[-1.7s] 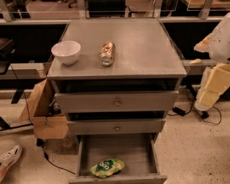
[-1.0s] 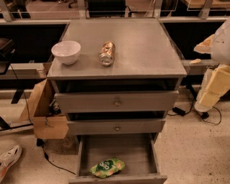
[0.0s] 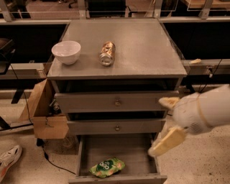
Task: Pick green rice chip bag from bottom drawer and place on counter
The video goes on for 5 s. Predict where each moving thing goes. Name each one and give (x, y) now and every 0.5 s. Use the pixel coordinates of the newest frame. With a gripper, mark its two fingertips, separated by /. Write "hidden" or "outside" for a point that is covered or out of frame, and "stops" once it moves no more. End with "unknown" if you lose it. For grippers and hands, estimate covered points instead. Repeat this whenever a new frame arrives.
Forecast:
robot gripper: (159, 101)/(150, 153) (146, 113)/(133, 161) (132, 125)/(116, 169) (127, 140)/(110, 176) (121, 155)/(104, 183) (121, 154)/(103, 183) (116, 150)/(100, 181) (109, 148)/(95, 179) (103, 154)/(91, 181) (104, 152)/(93, 178) (104, 149)/(94, 176)

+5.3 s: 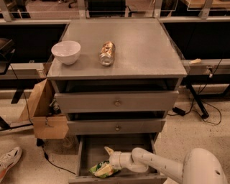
robot gripper: (105, 147)/(95, 175) (108, 145)/(98, 173) (111, 145)/(102, 172) (115, 146)/(106, 174) (116, 145)/(107, 174) (117, 145)/(108, 174) (118, 147)/(109, 174) (115, 150)/(108, 174) (111, 155)/(107, 170) (108, 158)/(107, 167) (107, 160)/(106, 165)

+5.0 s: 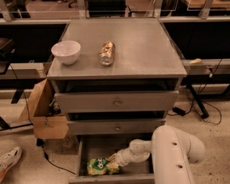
green rice chip bag: (103, 166) (104, 167) (103, 166) (102, 167) (102, 166) (103, 163) (104, 158) (108, 146) (111, 131) (113, 112) (115, 88)
robot gripper: (107, 160)/(106, 165) (108, 160)/(107, 165) (108, 161)/(107, 165) (107, 160)/(107, 164) (108, 159)/(108, 163) (110, 155)/(110, 159) (112, 149)/(112, 153) (116, 136)/(116, 140) (118, 121)/(118, 125) (120, 101)/(120, 105) (123, 74)/(123, 79)

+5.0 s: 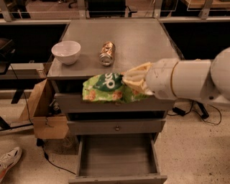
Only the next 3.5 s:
green rice chip bag: (115, 88) (120, 75) (126, 72) (140, 61) (147, 55) (148, 53) (146, 55) (145, 59)
robot gripper: (123, 74)/(123, 79) (127, 60)/(126, 65) (133, 58)/(132, 63) (146, 48)/(145, 52) (153, 44)/(151, 47) (155, 42)/(154, 46) (153, 45)/(152, 49) (157, 42)/(147, 53)

